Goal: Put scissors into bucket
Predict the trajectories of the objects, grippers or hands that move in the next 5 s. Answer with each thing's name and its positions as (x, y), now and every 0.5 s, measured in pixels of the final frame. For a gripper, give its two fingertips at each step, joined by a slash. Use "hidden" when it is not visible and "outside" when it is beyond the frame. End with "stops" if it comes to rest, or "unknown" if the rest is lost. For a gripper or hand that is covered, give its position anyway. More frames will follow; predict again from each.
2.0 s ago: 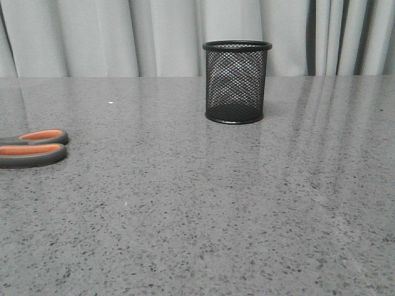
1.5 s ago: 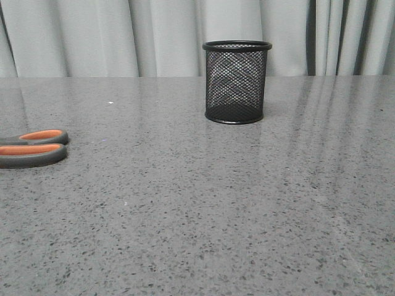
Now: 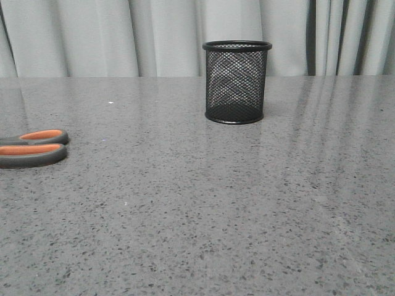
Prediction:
scissors with orange and gray handles: (31, 149) (31, 149) (31, 149) (31, 149) (31, 149) (31, 149) (31, 149) (31, 149) (31, 149) (32, 148) (46, 114)

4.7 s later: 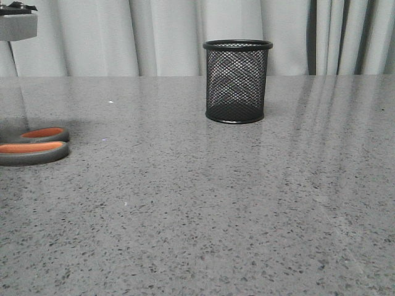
scissors with orange and gray handles: (33, 147) (56, 92) (90, 1) hidden hidden hidden hidden (251, 4) (265, 13) (261, 23) (256, 29)
robot's left gripper: outside (9, 89)/(2, 95) outside outside outside outside outside outside outside stops

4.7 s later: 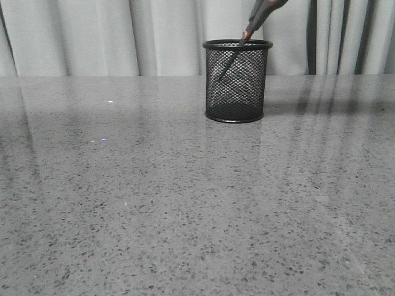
scissors with orange and gray handles: (253, 26) (257, 31) (262, 36) stops

